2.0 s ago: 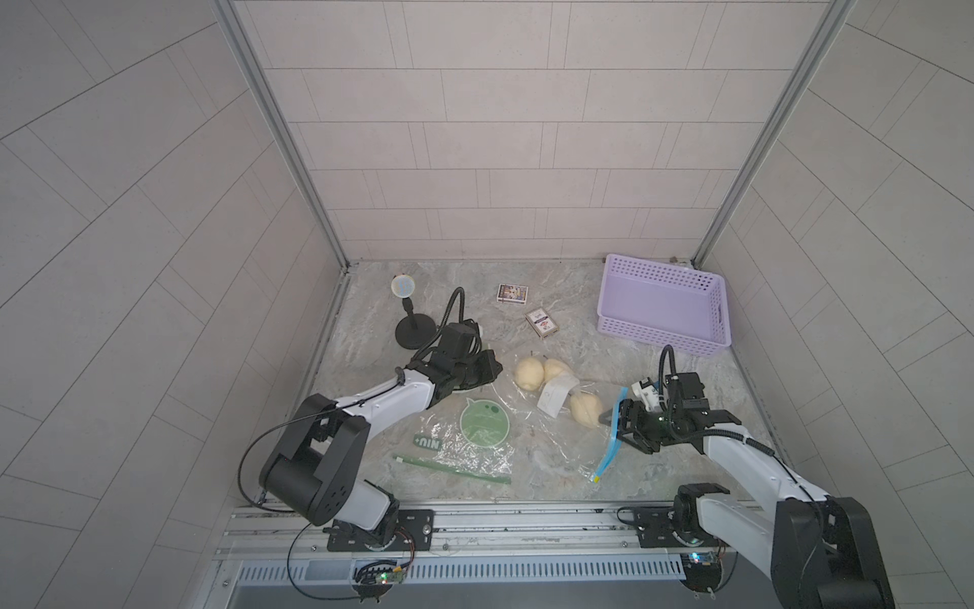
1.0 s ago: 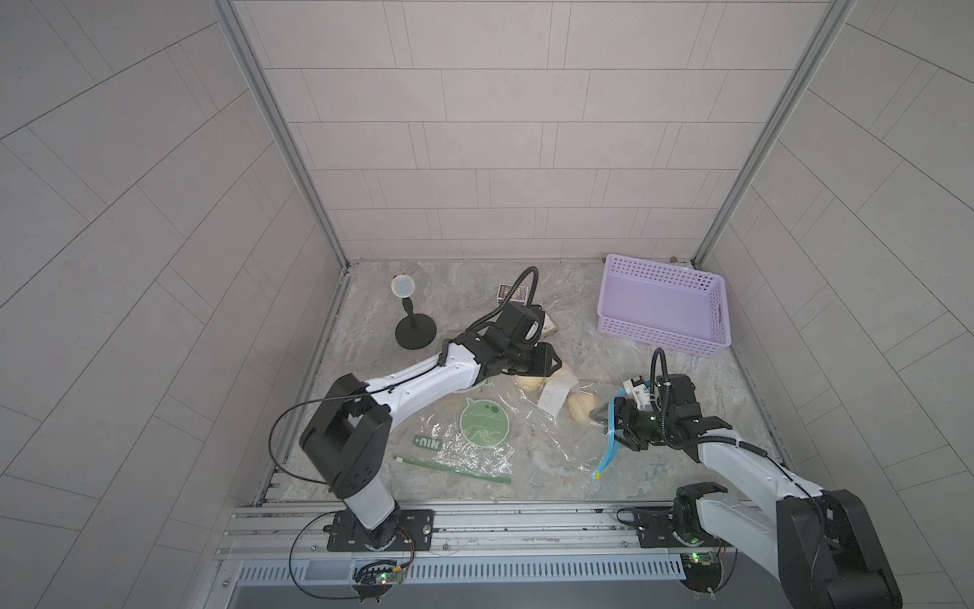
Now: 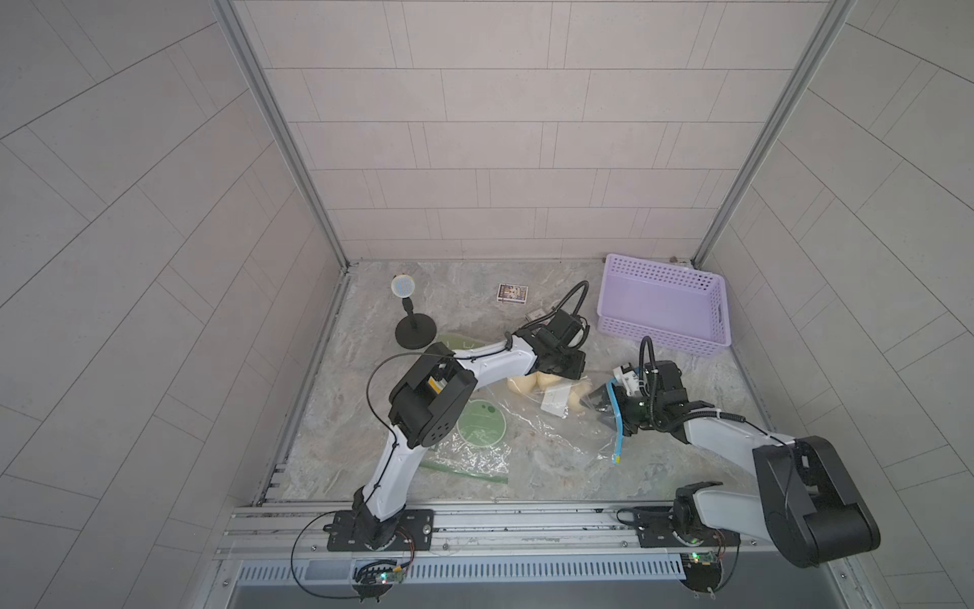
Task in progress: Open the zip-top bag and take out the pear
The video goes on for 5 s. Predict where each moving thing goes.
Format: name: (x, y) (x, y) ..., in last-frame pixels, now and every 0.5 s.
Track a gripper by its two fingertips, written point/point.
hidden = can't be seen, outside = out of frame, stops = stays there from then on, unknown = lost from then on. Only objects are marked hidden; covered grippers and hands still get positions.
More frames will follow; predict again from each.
pale yellow pear: (578, 396) (577, 405) (575, 403) (573, 401) (570, 400) (567, 400) (569, 398) (576, 396) (586, 396) (600, 398) (602, 408)
left gripper: (583, 373)/(578, 379) (578, 387)/(574, 393) (574, 384)/(569, 390) (569, 382)/(565, 388) (565, 371)/(561, 378) (557, 390)/(553, 396) (555, 398)/(551, 404) (566, 395)/(561, 401) stops
right gripper: (581, 397)/(587, 407) (580, 394)/(586, 403) (591, 398)/(597, 409) (603, 402)/(609, 415) (592, 408)/(597, 417) (580, 405)/(586, 414) (572, 397)/(584, 414) (577, 384)/(584, 404) (582, 385)/(591, 404) (591, 394)/(603, 410) (593, 405)/(605, 422)

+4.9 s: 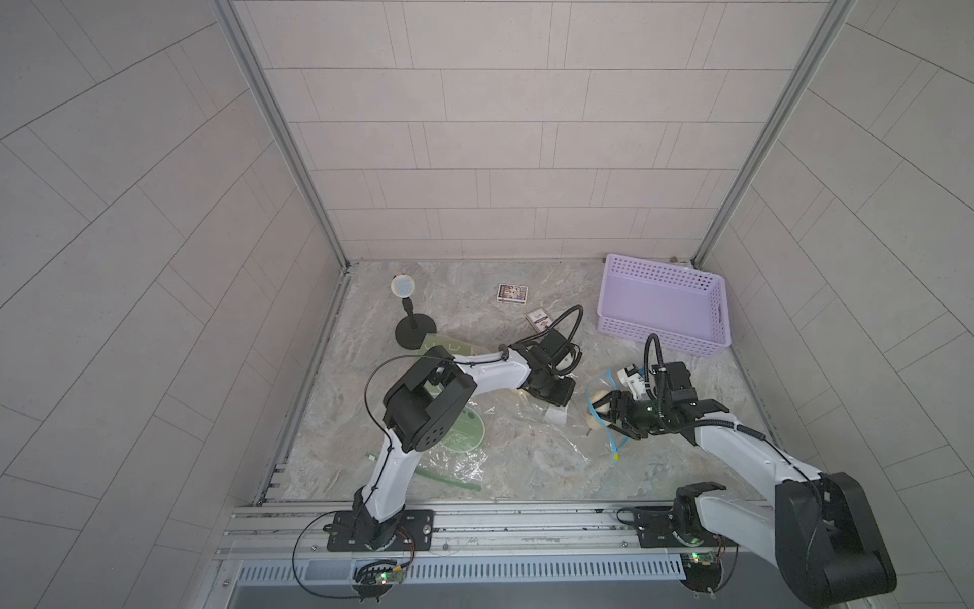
pale yellow pear: (603, 407) (599, 412) (602, 411) (615, 402) (643, 337) (640, 296) (622, 297) (632, 315) stops
pale yellow pear: hidden hidden hidden hidden (543, 364) (545, 363) (548, 363) (557, 365) (565, 367) (560, 373) (559, 379)
pale yellow pear: (524, 382) (524, 382) (524, 382) (524, 382) (521, 378) (520, 376) (522, 376) (531, 378) (540, 376) (538, 391) (540, 399)
left gripper: (569, 400)/(565, 407) (568, 399)/(563, 405) (568, 399)/(563, 405) (567, 398)/(562, 404) (573, 378)/(567, 386) (559, 364)/(553, 373) (534, 363)/(529, 372) (533, 367)/(528, 376) (539, 367)/(533, 379) (528, 389)/(523, 401) (523, 401)/(518, 411)
right gripper: (592, 403)/(604, 420) (597, 409)/(608, 427) (600, 410)/(611, 426) (611, 407)/(622, 420) (637, 343)/(650, 356) (644, 332)/(657, 346) (631, 382)/(642, 394) (601, 414)/(607, 422) (590, 405)/(596, 414) stops

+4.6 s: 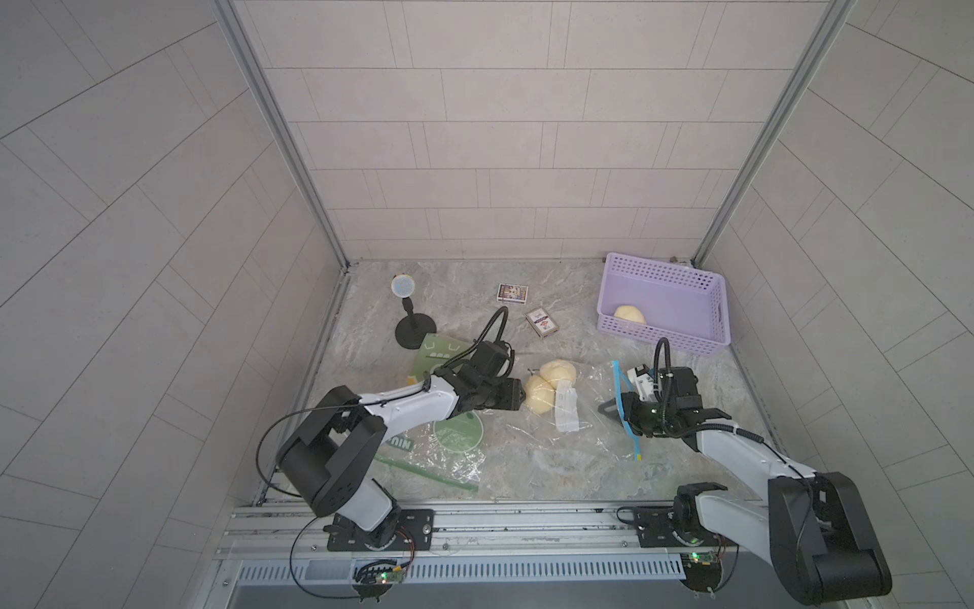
pale yellow pear: (558, 375) (560, 381) (566, 388) (564, 384) (565, 386) (560, 395) (557, 400) (555, 399) (564, 400) (577, 402) (588, 405)
pale yellow pear: (537, 394) (541, 400) (548, 403) (553, 400) (558, 406) (545, 419) (535, 418) (532, 411) (536, 416) (542, 423) (543, 423)
left gripper: (525, 394)/(521, 407) (523, 403)/(517, 413) (541, 389)/(536, 396) (552, 375)/(549, 381) (551, 377)/(548, 382) (534, 393)/(530, 402) (547, 390)/(542, 399) (550, 387)/(544, 396) (556, 393)/(550, 402) (565, 402)/(558, 410) (555, 396)/(549, 404)
right gripper: (597, 407)/(603, 414) (595, 409)/(601, 417) (593, 404)/(599, 413) (590, 399)/(596, 409) (588, 394)/(595, 406) (584, 404)/(591, 413) (582, 410)/(589, 418) (581, 411)/(589, 420) (576, 402)/(589, 415) (569, 391)/(589, 408) (578, 391)/(599, 408)

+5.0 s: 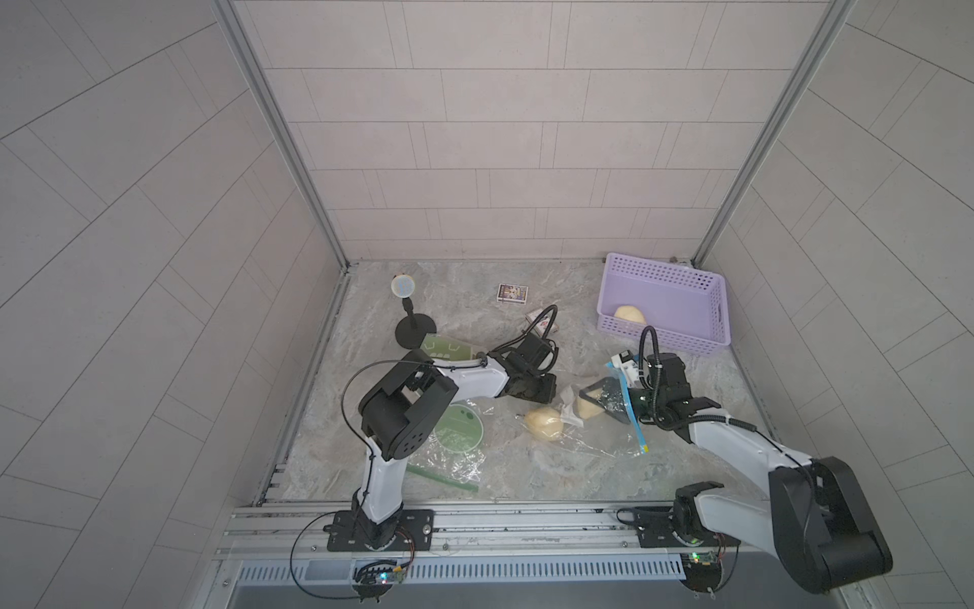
clear zip-top bag with blue seal: (583, 413) (577, 408) (572, 399) (569, 400) (571, 405) (573, 405) (573, 410) (566, 414) stops
pale yellow pear: (589, 405) (605, 412) (634, 389) (651, 334) (674, 308) (696, 324) stops
left gripper: (554, 396)/(548, 403) (546, 386)/(541, 393) (537, 378)/(532, 385) (539, 365)/(535, 372) (534, 353)/(529, 362) (520, 381)/(515, 390) (522, 399)/(516, 408) (533, 410)/(527, 417) (536, 407)/(530, 417) stops
right gripper: (578, 391)/(600, 408) (598, 400)/(616, 421) (628, 379)/(646, 403) (649, 319)/(668, 345) (659, 289)/(677, 314) (640, 378)/(650, 392) (596, 410)/(602, 418) (566, 416)/(575, 425) (557, 419)/(566, 428) (537, 425)/(554, 437) (538, 418)/(556, 430)

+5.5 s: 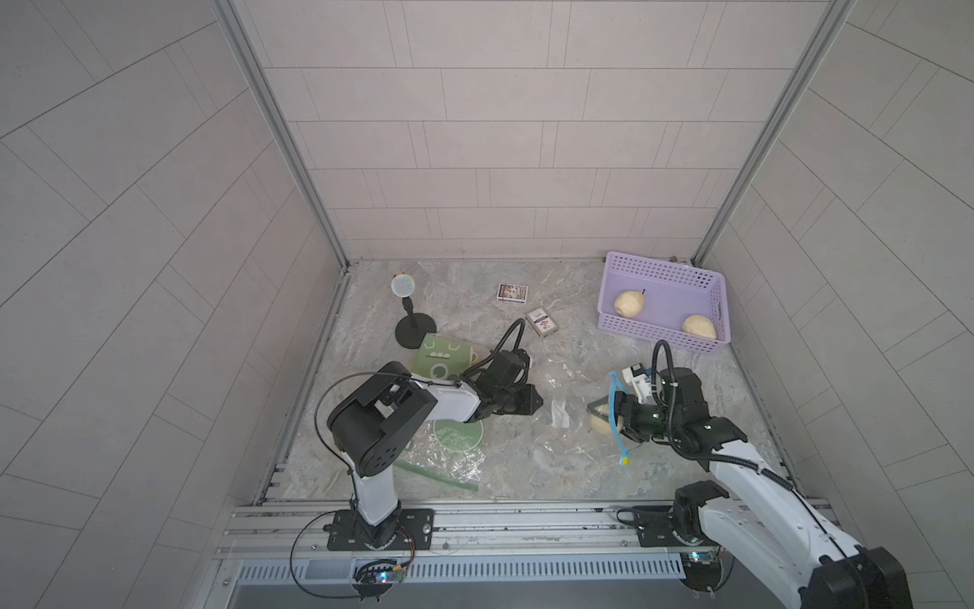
pale yellow pear: (604, 417) (638, 396) (663, 326) (665, 292) (654, 283) stops
left gripper: (543, 399)/(537, 408) (538, 389)/(533, 397) (542, 376)/(537, 383) (524, 367)/(519, 379) (482, 367)/(477, 387) (467, 364)/(462, 389) (460, 361)/(454, 391) (467, 352)/(461, 378) (454, 409)/(444, 421) (468, 421)/(459, 431) (472, 428)/(464, 439)
right gripper: (587, 407)/(607, 422) (624, 382)/(646, 408) (650, 313)/(670, 340) (615, 331)/(635, 354) (530, 423)/(551, 436) (504, 431)/(521, 441) (494, 417)/(505, 428) (484, 420)/(500, 431) (468, 439)/(485, 448) (468, 441)/(483, 450) (490, 437)/(498, 442)

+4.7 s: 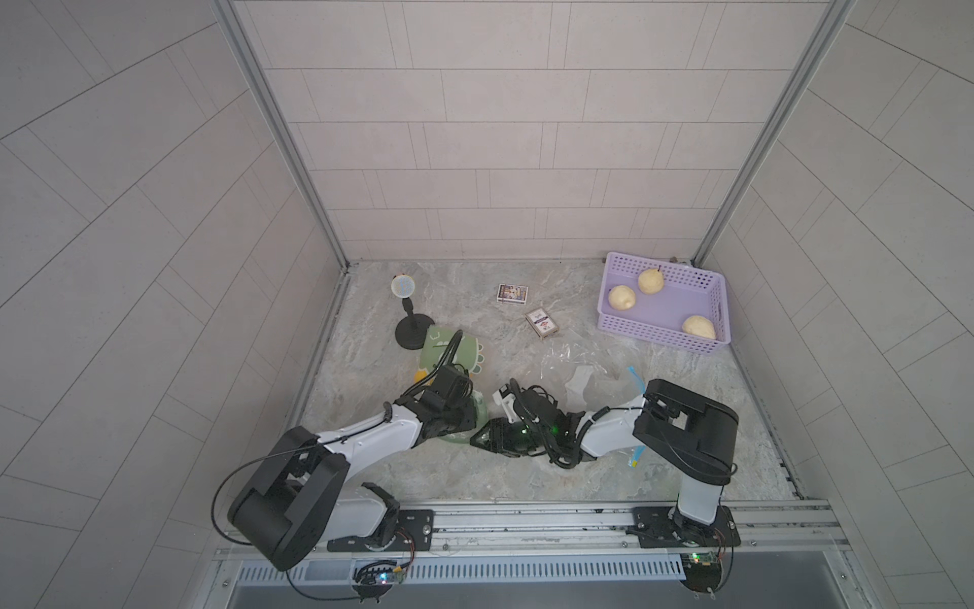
clear zip-top bag with blue seal: (592, 407) (592, 407) (595, 408) (611, 419) (629, 438) (636, 443) stops
zip-top bag with green seal and print: (447, 394) (450, 405) (468, 391) (520, 342) (534, 341) (537, 342) (540, 347) (544, 346) (544, 347) (530, 357) (519, 364)
yellow-orange fruit: (426, 376) hidden (470, 364) (504, 340) (528, 349) (531, 351) (528, 358) (524, 364) (524, 369) (513, 381) (504, 388)
orange fruit: hidden hidden hidden (523, 336) (557, 351) (562, 356) (558, 364) (554, 369) (549, 381) (530, 396) (514, 403)
left gripper: (476, 420)/(469, 431) (472, 423)/(465, 435) (476, 383)/(476, 400) (459, 347)/(490, 358) (461, 340)/(498, 359) (464, 318)/(502, 342) (486, 321)/(503, 335) (504, 320)/(509, 326) (512, 307)/(516, 313) (513, 312)/(517, 317) (513, 318)/(517, 323)
right gripper: (470, 440)/(484, 449) (498, 433)/(504, 437) (517, 406)/(520, 411) (564, 342)/(565, 347) (574, 334)/(575, 339) (575, 335)/(577, 339) (580, 330)/(581, 334) (588, 307)/(590, 312) (595, 285)/(598, 291) (555, 309)/(566, 301) (516, 332)/(533, 309)

